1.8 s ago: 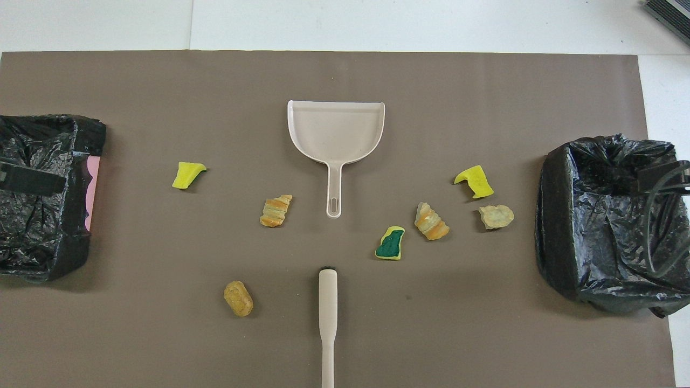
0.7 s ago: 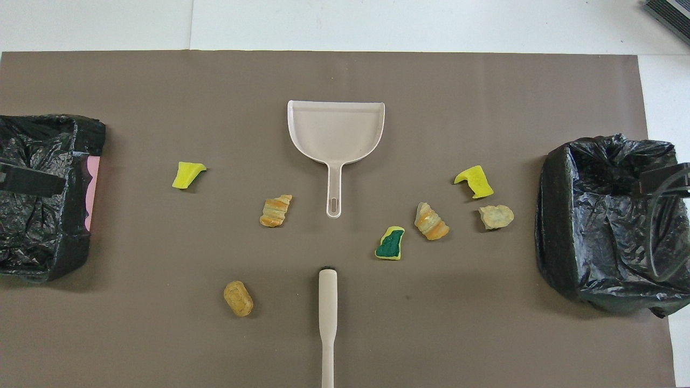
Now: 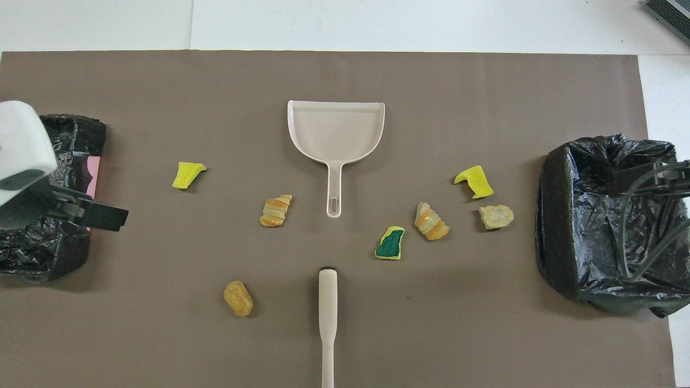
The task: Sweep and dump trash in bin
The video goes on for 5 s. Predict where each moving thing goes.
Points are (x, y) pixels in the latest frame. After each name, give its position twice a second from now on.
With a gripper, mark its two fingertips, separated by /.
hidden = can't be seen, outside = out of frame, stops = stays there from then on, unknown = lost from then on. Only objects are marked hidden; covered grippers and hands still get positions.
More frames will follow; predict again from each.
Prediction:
beige dustpan: (335, 140) (335, 140) (335, 140) (335, 140) (335, 140) (337, 140) (345, 134) (357, 118) (360, 121) (360, 186) (365, 233)
beige hand brush: (328, 330) (328, 330) (328, 330) (328, 330) (328, 330) (329, 329) (319, 329) (286, 332) (278, 339) (243, 328) (221, 306)
golden brown bread roll: (238, 299) hidden (238, 299) (238, 299) (238, 299) (238, 299) (238, 299) (238, 299) (238, 299) (235, 291) (228, 277)
left gripper: (128, 211)/(123, 231) (276, 309)/(268, 326) (324, 360)/(312, 370) outside outside outside outside (272, 377)/(263, 373) (257, 379)/(249, 374) (219, 361)/(211, 354) (198, 338)/(190, 330)
right gripper: (588, 176)/(590, 194) (482, 164)/(486, 182) (399, 157)/(406, 174) (348, 166)/(366, 172) (332, 179)/(350, 180) (329, 188)/(343, 188) (343, 184)/(354, 183) (373, 174)/(384, 169) (389, 172)/(399, 165) (414, 207)/(417, 197) (426, 234)/(425, 223)

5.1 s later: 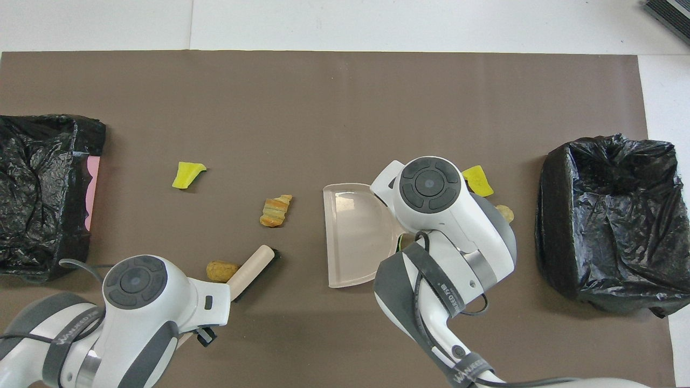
beige dustpan: (365, 233) (366, 231) (366, 229) (365, 228) (365, 228) (365, 228) (365, 228) (364, 227) (359, 227) (352, 230) (347, 233)
beige hand brush: (220, 297) (210, 257) (186, 220) (130, 204) (156, 210) (207, 232) (256, 259) (283, 289) (255, 313) (224, 322) (236, 312)
yellow and green sponge piece: (189, 175) (189, 175) (189, 175) (189, 175) (200, 176) (242, 195) (294, 220) (333, 235) (342, 239) (336, 242) (332, 244)
striped croissant piece: (276, 210) (277, 204) (277, 202) (277, 202) (277, 202) (287, 204) (321, 211) (341, 208) (342, 204) (335, 207) (331, 209)
golden brown bread roll: (224, 272) (213, 257) (212, 244) (213, 242) (212, 242) (212, 242) hidden hidden hidden (236, 267) (242, 263)
left gripper: (196, 329)/(189, 321) (184, 290)/(176, 282) (155, 261)/(147, 252) (116, 242)/(105, 238) (147, 244)/(136, 240) (196, 267)/(186, 261) (243, 297)/(233, 291) (273, 327)/(262, 323) (256, 349)/(244, 347) (238, 353)/(226, 355) (260, 335)/(249, 341)
right gripper: (426, 234)/(425, 223) (426, 231)/(425, 220) (424, 229)/(422, 218) (423, 228)/(422, 218) (423, 230)/(422, 219) (423, 231)/(422, 220) (423, 231)/(422, 220) (422, 230)/(421, 219) (416, 231)/(416, 220) (409, 233)/(408, 222) (404, 235)/(403, 224)

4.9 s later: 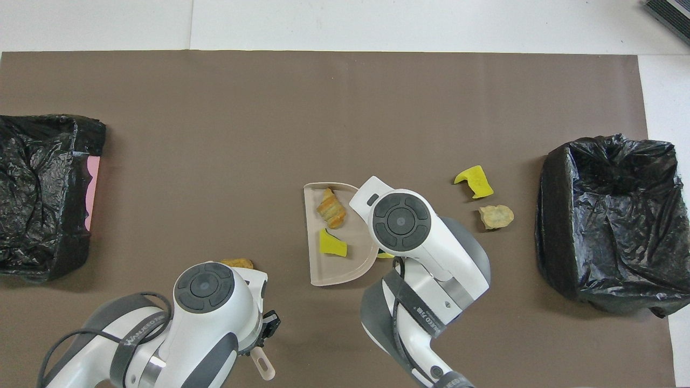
beige dustpan: (347, 233) (347, 233) (348, 234) (347, 230) (347, 230) (353, 214) (377, 199) (424, 189) (511, 196) (597, 203) (653, 211)
beige hand brush: (230, 319) (267, 278) (306, 287) (321, 286) (325, 286) (303, 313) (305, 342) (314, 359) stops
yellow and green sponge piece: (332, 244) (332, 244) (337, 249) (346, 249) (348, 249) (353, 236) (378, 225) (423, 215) (508, 224) (593, 232) (652, 238)
striped croissant piece: (331, 209) (331, 209) (334, 209) (345, 201) (348, 199) (358, 185) (383, 170) (426, 159) (509, 164) (592, 170) (651, 177)
golden brown bread roll: (236, 267) (272, 238) (314, 222) (334, 217) (339, 217) (345, 203) (370, 191) (414, 181) (499, 187) (584, 194) (641, 201)
yellow and green sponge piece: (382, 242) (382, 242) (382, 242) (381, 242) (381, 242) (377, 240) (364, 236) stops
left gripper: (254, 342)/(244, 348) (287, 301)/(276, 306) (316, 315)/(305, 316) (328, 317)/(317, 317) (330, 318)/(318, 318) (310, 349)/(298, 349) outside outside outside outside outside
right gripper: (404, 235)/(403, 224) (404, 235)/(403, 224) (406, 236)/(405, 225) (408, 233)/(408, 223) (409, 233)/(409, 222) (416, 222)/(417, 211) (446, 208)/(446, 197) (498, 197)/(498, 186) (595, 204)/(595, 193) (688, 211)/(688, 199) outside

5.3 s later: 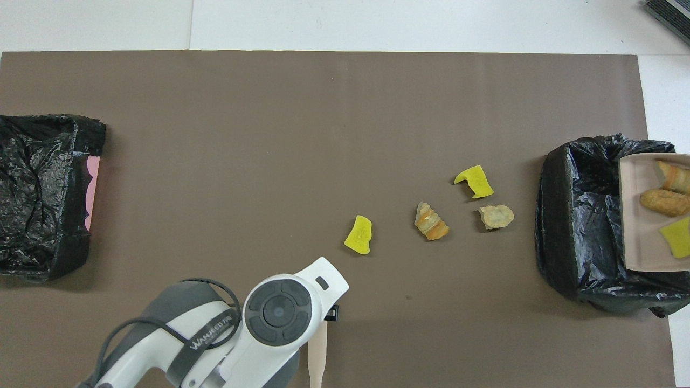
beige dustpan: (674, 212) (671, 230) (671, 239) (677, 234) (682, 223) (683, 226) (681, 231) (670, 230) (643, 219) (577, 204) (502, 196)
yellow and green sponge piece: (678, 238) (679, 256) (658, 268) (673, 262) (681, 251) (683, 255) (655, 259) (638, 263) hidden (638, 263) hidden
striped croissant piece: (675, 178) (660, 197) (628, 210) (602, 245) (602, 245) (602, 245) (602, 245) (602, 245) (602, 245) (602, 245) hidden
golden brown bread roll: (665, 203) (653, 221) (602, 236) (594, 266) (594, 266) (594, 266) (594, 266) (594, 266) (594, 266) (594, 266) hidden
left gripper: (335, 313)/(313, 313) (250, 226)/(246, 243) (180, 201)/(174, 220) (91, 161)/(88, 179) (87, 161)/(84, 181) (74, 179)/(71, 200) (71, 189)/(68, 209) stops
right gripper: outside outside outside outside outside outside outside outside outside (640, 259)/(649, 250) (534, 258)/(545, 252)

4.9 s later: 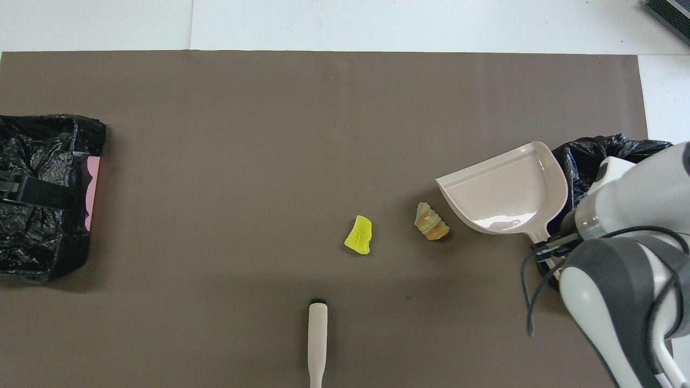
beige dustpan: (510, 197) (463, 188) (402, 168) (325, 160) stops
left gripper: (71, 189)/(68, 209) (71, 189)/(68, 209) (71, 189)/(68, 209) (71, 189)/(68, 209) (73, 188)/(70, 209) (118, 182)/(115, 201) (270, 178)/(266, 196) (331, 184)/(318, 192) (338, 199)/(314, 197) (330, 214)/(310, 212) (324, 213)/(313, 212)
right gripper: (546, 260)/(556, 254) (474, 246)/(486, 242) (400, 221)/(412, 221) (312, 211)/(325, 212) (304, 215)/(328, 217) (285, 327)/(308, 329) outside outside outside outside outside

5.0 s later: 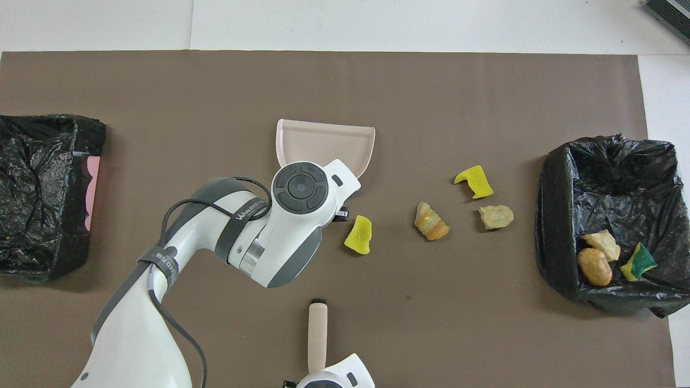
beige dustpan: (323, 160) (323, 158) (311, 163) (302, 174) (294, 179) (277, 210) (293, 235) (301, 238) stops
beige hand brush: (317, 356) (319, 357) (344, 338) (408, 268) (446, 241) (534, 221) (528, 227) (507, 228) (448, 229) (358, 255) (330, 266)
yellow and green sponge piece: (359, 235) (359, 235) (359, 235) (359, 235) (359, 235) (359, 235) (359, 235) (359, 235) (356, 237) (316, 259) (296, 264)
striped croissant piece: (431, 222) (431, 222) (431, 222) (431, 222) (431, 222) (431, 222) (431, 222) (430, 223) (411, 231) (340, 266) (316, 275)
curved yellow sponge piece: (474, 181) (474, 181) (474, 181) (474, 181) (474, 181) (474, 181) (474, 181) (469, 181) (410, 181) (334, 196) (317, 196)
pale bread chunk: (496, 217) (496, 217) (496, 217) (496, 217) hidden (496, 217) (495, 216) (482, 213) (425, 215) (333, 240) (303, 244)
left gripper: (325, 213)/(313, 212) (320, 212)/(309, 210) (277, 206)/(270, 198) (250, 207)/(245, 197) (232, 207)/(228, 196) (216, 231)/(213, 220) (231, 252)/(229, 241) (241, 260)/(238, 249) stops
right gripper: outside outside (333, 366)/(345, 369) (400, 287)/(412, 288) (441, 258)/(453, 258) (531, 239)/(543, 237) (527, 245)/(539, 242) (507, 247)/(519, 243) (449, 248)/(461, 244) (357, 275)/(369, 272) (328, 287)/(340, 283)

